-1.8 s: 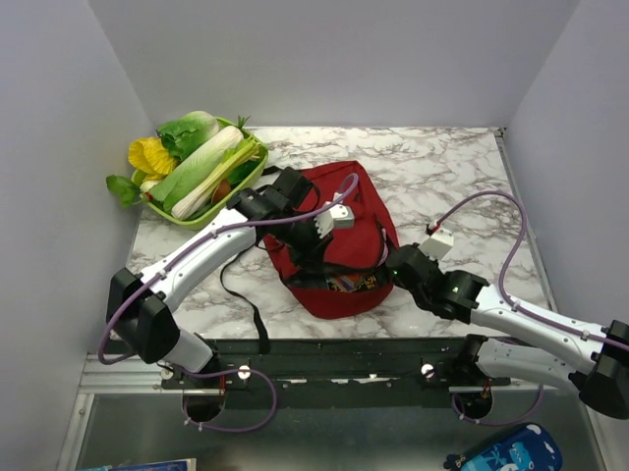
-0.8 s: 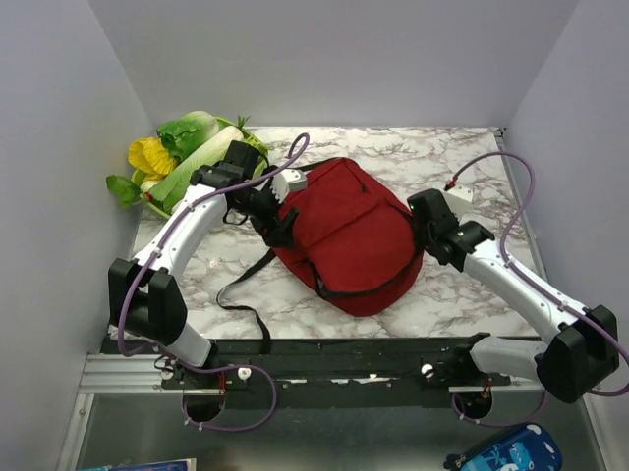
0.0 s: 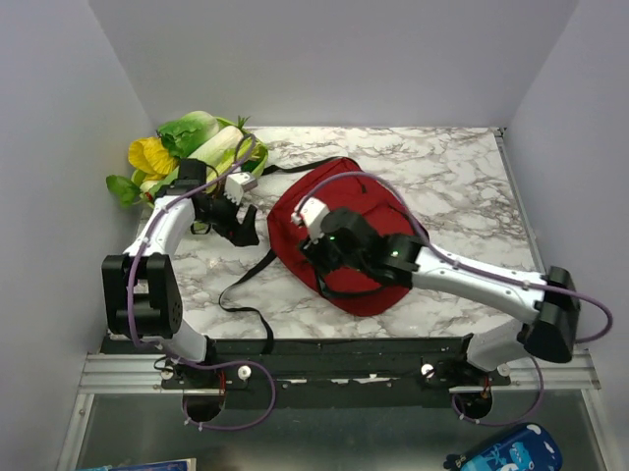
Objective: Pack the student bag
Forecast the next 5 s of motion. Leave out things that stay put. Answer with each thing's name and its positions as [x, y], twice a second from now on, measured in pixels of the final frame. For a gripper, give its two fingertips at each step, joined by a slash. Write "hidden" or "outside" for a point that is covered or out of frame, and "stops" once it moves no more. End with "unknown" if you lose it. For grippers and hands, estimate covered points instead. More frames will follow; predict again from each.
red backpack: [349, 235] [349, 235] [349, 235] [349, 235] [350, 236] [351, 237] [353, 238] [354, 237] [351, 238] [346, 240] [335, 240]
robot's left gripper: [240, 227]/[259, 242] [217, 237]/[237, 248] [216, 246]/[236, 257] [217, 249]/[237, 261] [240, 242]/[256, 261] [277, 246]/[285, 273] [300, 242]/[304, 273] [307, 244]/[312, 274] [311, 258]/[311, 258] [301, 261]/[301, 261] [283, 248]/[283, 248]
robot's right gripper: [308, 258]/[323, 238] [283, 275]/[288, 257] [292, 269]/[295, 254] [293, 257]/[293, 255] [296, 250]/[296, 250] [310, 257]/[310, 257] [310, 256]/[310, 256] [312, 260]/[312, 260] [318, 261]/[318, 261] [348, 268]/[348, 268] [376, 275]/[376, 275]

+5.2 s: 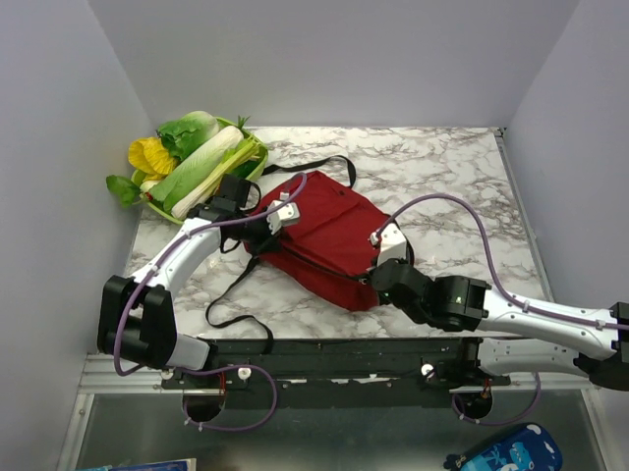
robot's left gripper: [277, 246]/[278, 249] [299, 242]/[299, 282] [333, 273]/[329, 308] [350, 294]/[349, 304] [347, 294]/[347, 299] [332, 264]/[336, 300] [316, 285]/[315, 325] [334, 280]/[335, 318] [345, 295]/[344, 311] [348, 297]/[348, 304] [346, 309]/[346, 309]
robot's right gripper: [373, 275]/[373, 275] [365, 282]/[365, 282] [364, 282]/[364, 282] [369, 285]/[369, 285] [370, 288]/[370, 288] [368, 284]/[368, 284] [367, 284]/[367, 284] [365, 284]/[365, 284] [363, 285]/[363, 285] [364, 287]/[364, 287] [367, 288]/[367, 288]

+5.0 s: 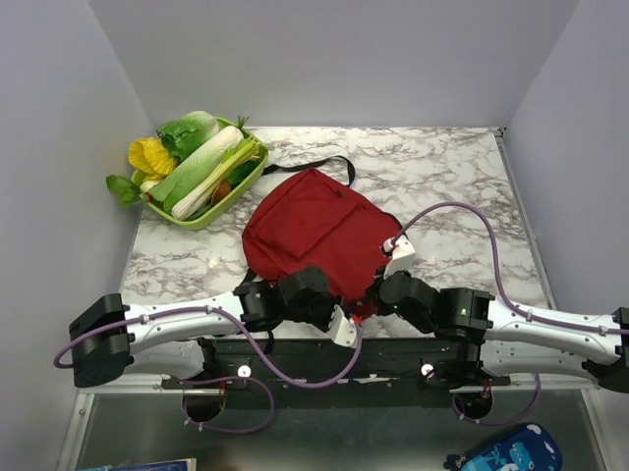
red backpack: [321, 241] [320, 249] [320, 256] [321, 256] [321, 255] [322, 258] [325, 264] [327, 270] [328, 274] stops
robot's left gripper: [346, 308]/[346, 308] [331, 324]/[331, 324] [310, 333]/[310, 333] [306, 322]/[302, 328] [364, 276]/[367, 300] [388, 279]/[394, 295] [384, 302]/[384, 302] [362, 335]/[362, 335] [352, 331]/[346, 348] [339, 238]/[353, 273] [301, 229]/[325, 256]
robot's right gripper: [367, 288]/[367, 288] [391, 281]/[391, 281] [414, 249]/[414, 249] [409, 250]/[409, 250] [396, 268]/[396, 268] [408, 268]/[408, 268] [403, 262]/[403, 262] [392, 253]/[392, 253] [387, 248]/[389, 248] [377, 248]/[410, 245] [383, 250]/[417, 246]

